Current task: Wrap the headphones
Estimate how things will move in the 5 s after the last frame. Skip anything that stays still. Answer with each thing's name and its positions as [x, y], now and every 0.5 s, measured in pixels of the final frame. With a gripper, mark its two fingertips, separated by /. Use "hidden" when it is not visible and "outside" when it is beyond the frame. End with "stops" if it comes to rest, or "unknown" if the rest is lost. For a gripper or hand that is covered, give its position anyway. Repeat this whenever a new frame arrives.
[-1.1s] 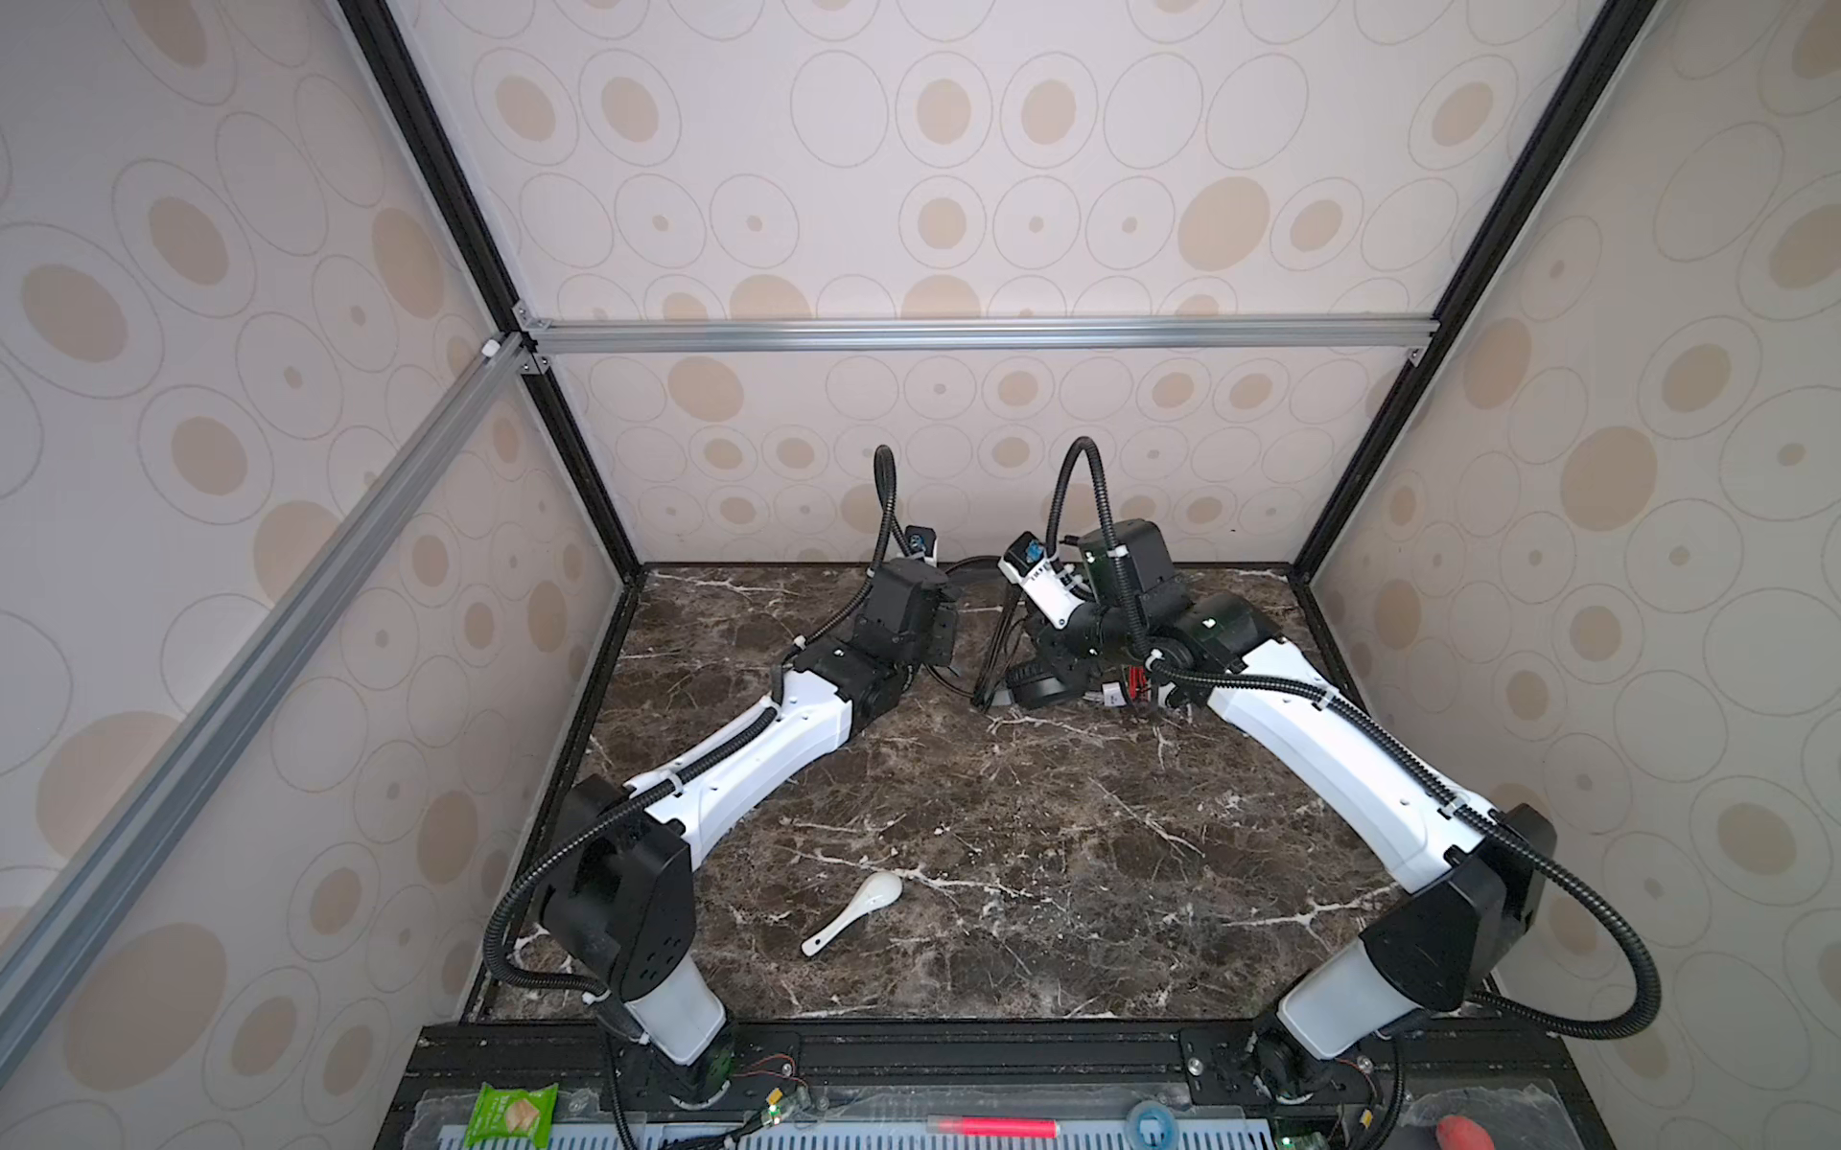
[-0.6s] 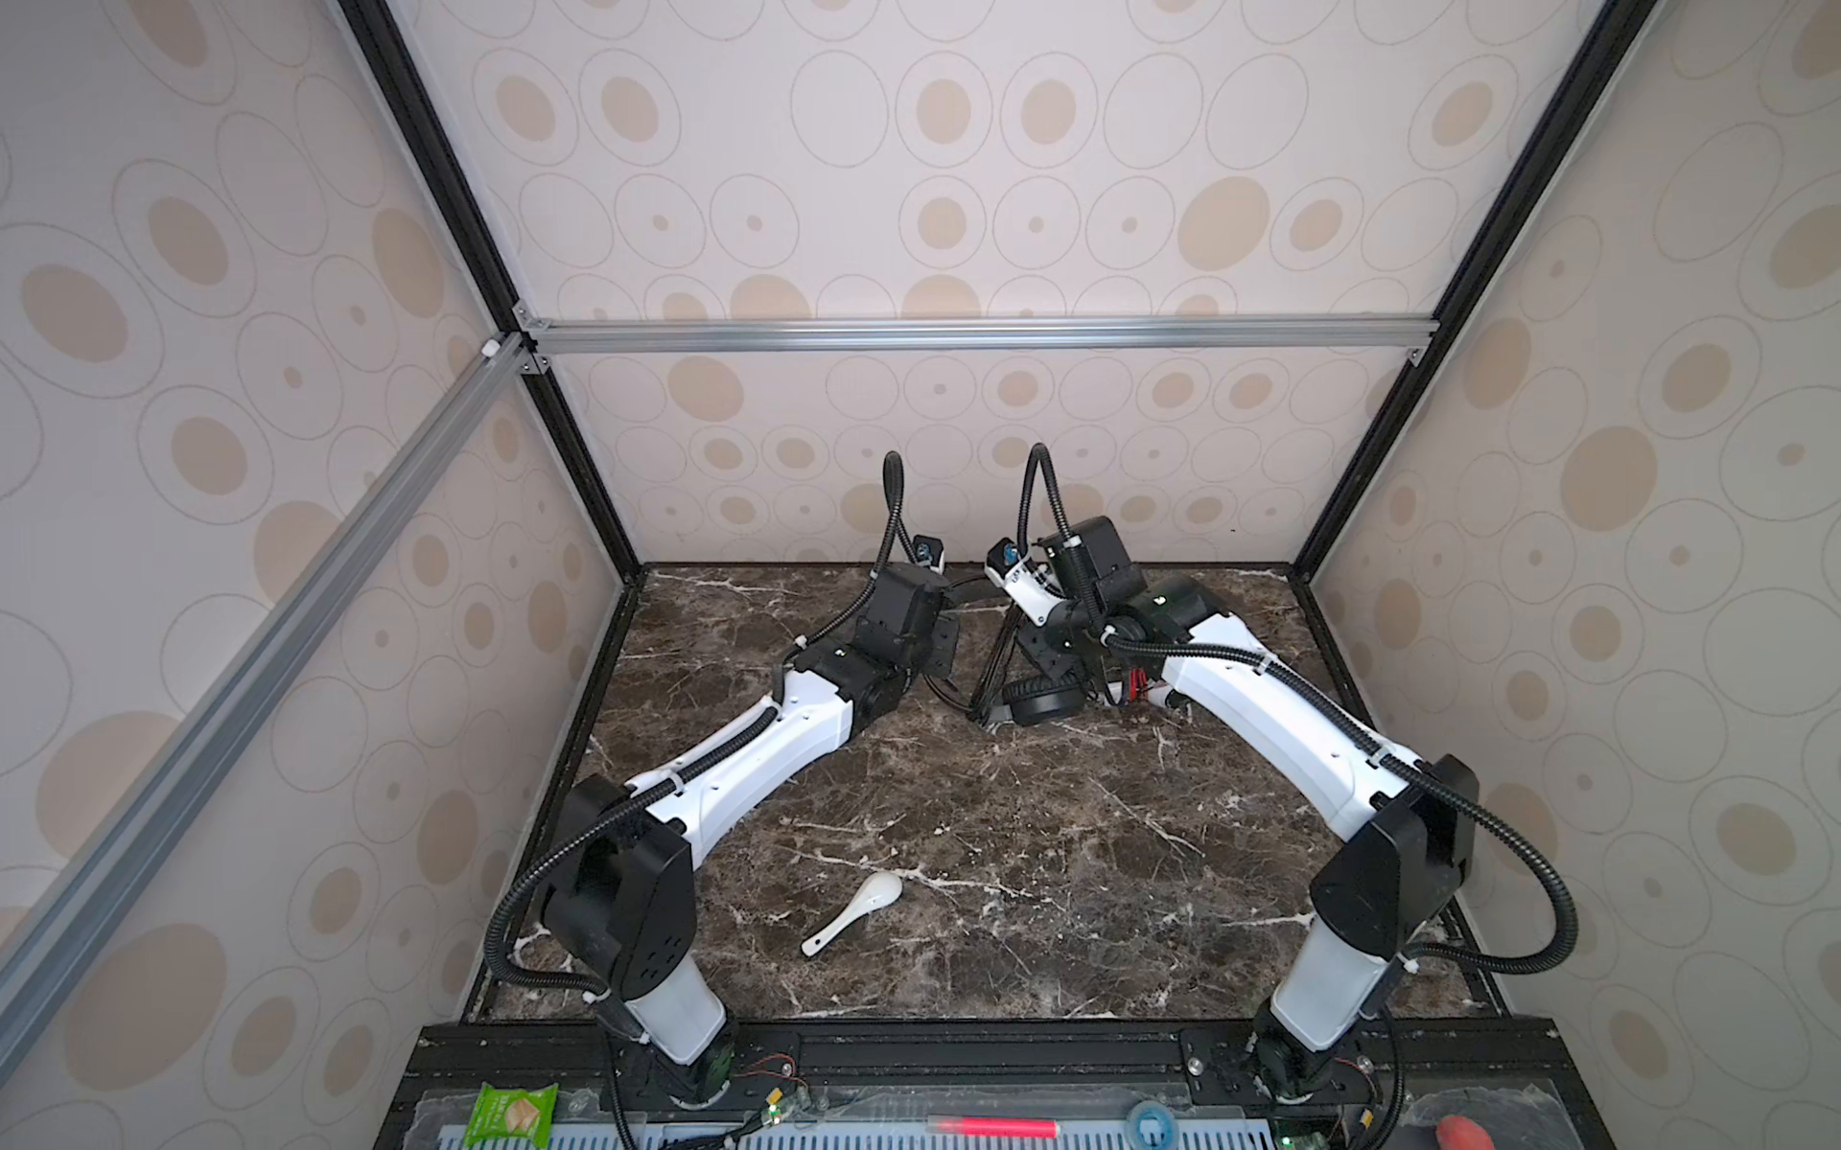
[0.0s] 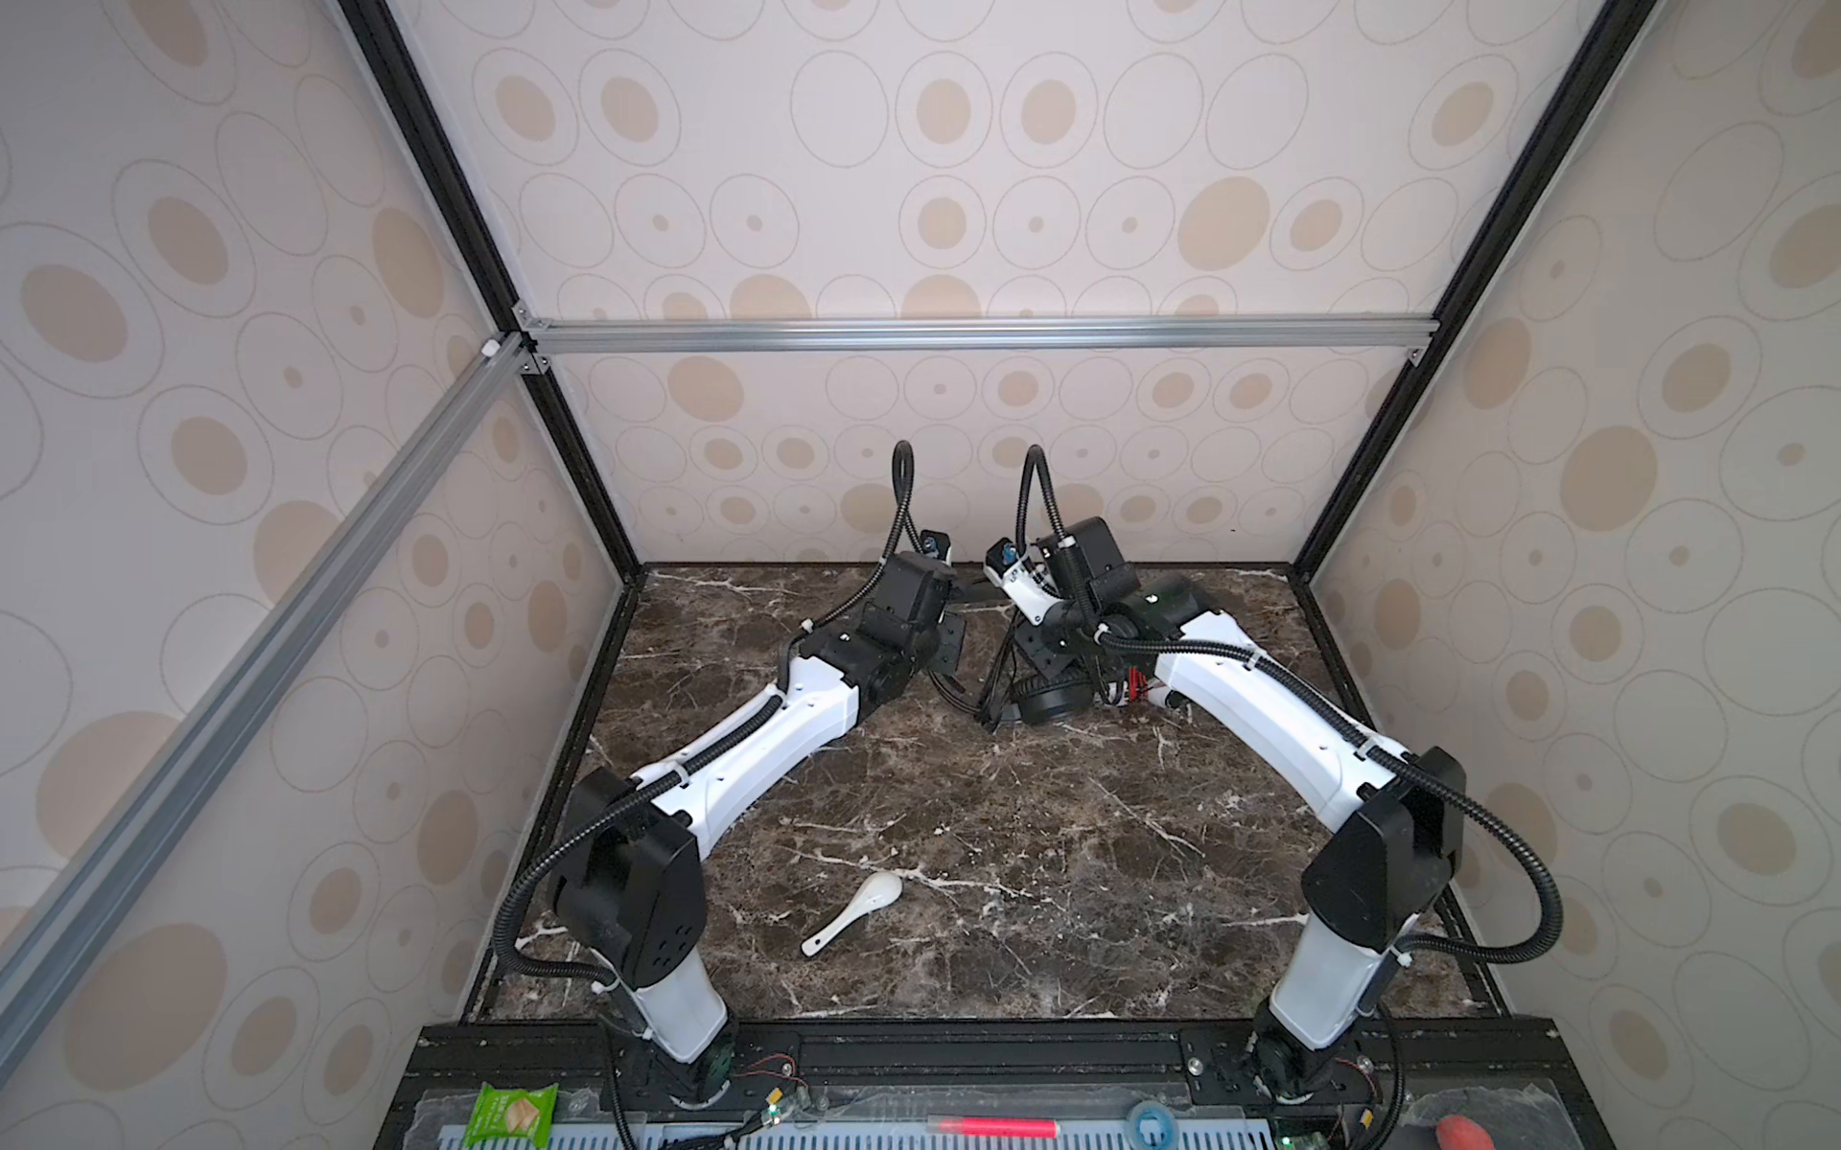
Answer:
black and blue headphones: [1015, 653] [1018, 661] [1016, 667] [1000, 669] [978, 666] [970, 664] stops
left gripper: [941, 641]/[955, 644] [946, 645]/[960, 648] [944, 646]/[959, 649] [929, 647]/[944, 651] [913, 646]/[926, 653] [915, 643]/[923, 655] [917, 640]/[921, 658] [880, 639]/[890, 665] [794, 688]/[839, 696] [719, 717]/[812, 714] [693, 727]/[797, 724]
right gripper: [1018, 655]/[1027, 647] [1027, 658]/[1036, 648] [1037, 658]/[1048, 645] [1046, 663]/[1059, 644] [1056, 671]/[1071, 644] [1065, 673]/[1081, 645] [1075, 675]/[1092, 646] [1114, 694]/[1131, 666] [1194, 719]/[1208, 699] [1211, 720]/[1223, 697] [1191, 707]/[1205, 684]

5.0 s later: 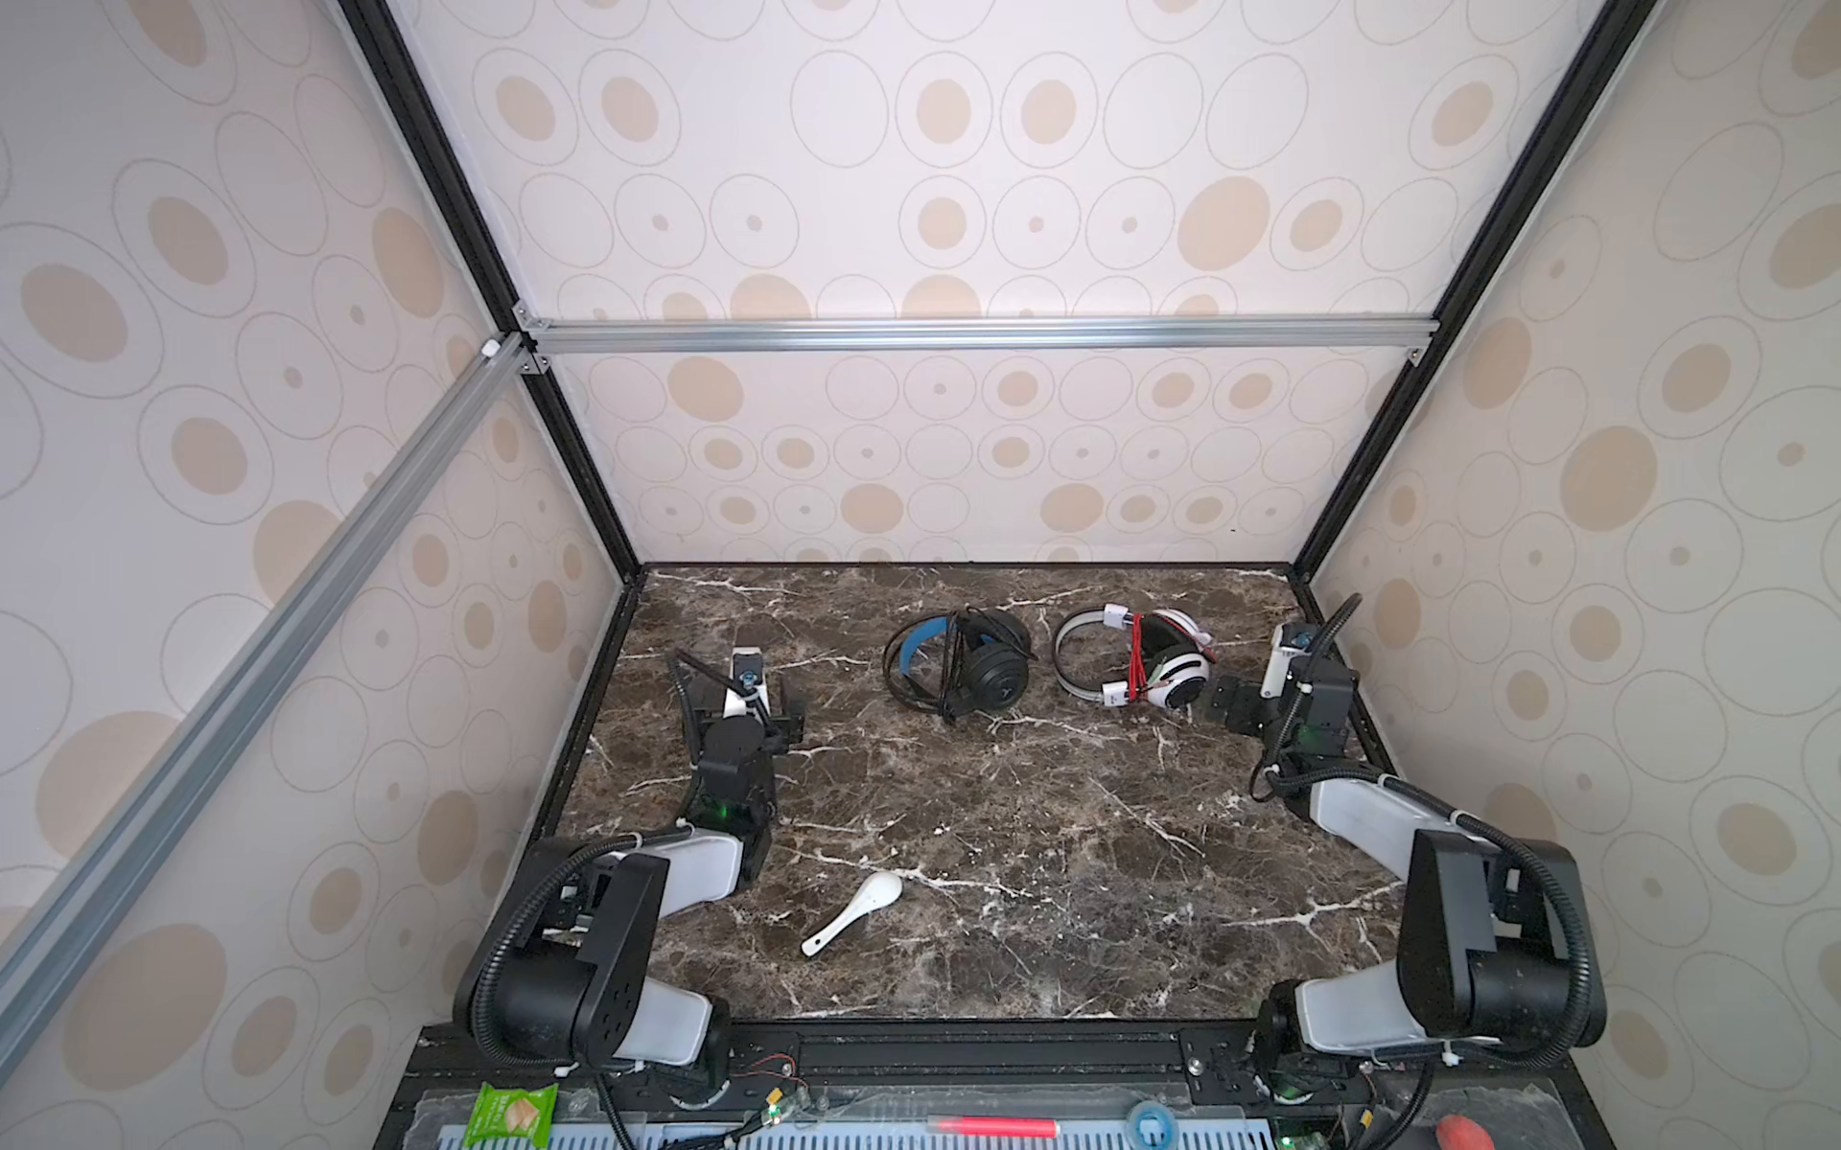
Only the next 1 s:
left gripper: [693, 727]/[797, 724] [673, 756]/[777, 753] [667, 756]/[777, 755]
right gripper: [1191, 707]/[1205, 684] [1174, 710]/[1188, 687] [1175, 755]/[1188, 731]

